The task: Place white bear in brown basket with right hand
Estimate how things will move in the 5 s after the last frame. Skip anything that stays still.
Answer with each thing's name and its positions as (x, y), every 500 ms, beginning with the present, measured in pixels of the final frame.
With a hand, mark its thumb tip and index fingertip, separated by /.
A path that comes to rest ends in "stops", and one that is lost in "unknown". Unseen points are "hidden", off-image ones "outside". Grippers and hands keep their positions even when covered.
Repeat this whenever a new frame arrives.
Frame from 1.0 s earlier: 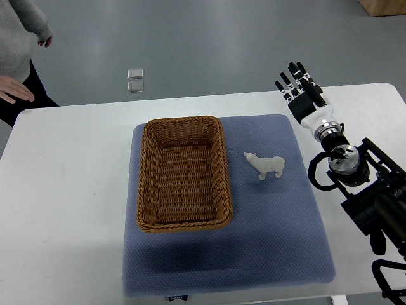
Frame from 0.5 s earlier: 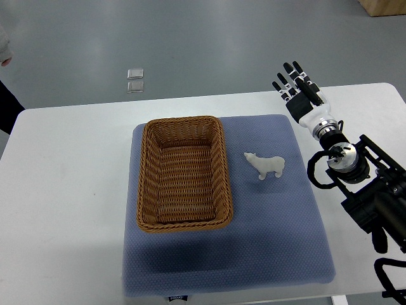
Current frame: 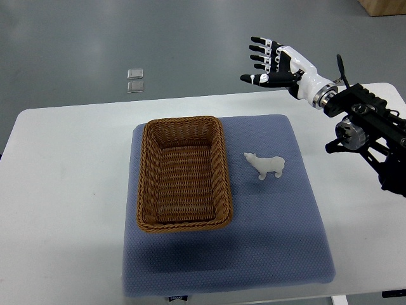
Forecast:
white toy bear: (265, 166) (265, 166) (265, 166) (265, 166) (265, 166) (267, 163) (275, 150) (285, 88) (213, 93) (168, 145) (172, 164)
black and white robot hand: (242, 78)/(252, 39) (268, 142)/(246, 110) (266, 160)/(245, 128) (266, 175)/(247, 141) (268, 179)/(252, 149) (268, 175)/(258, 153) (271, 160)/(268, 141) (284, 98)/(279, 77) (213, 104)/(209, 83) (168, 154)/(161, 135) (171, 173)/(166, 154)

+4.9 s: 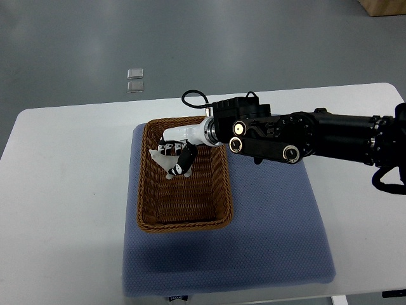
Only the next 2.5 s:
black and white robot hand: (170, 172)/(165, 154) (173, 174)/(169, 157) (174, 158)/(159, 131) (192, 73)/(183, 38) (284, 41)/(277, 15) (294, 63)/(289, 43)

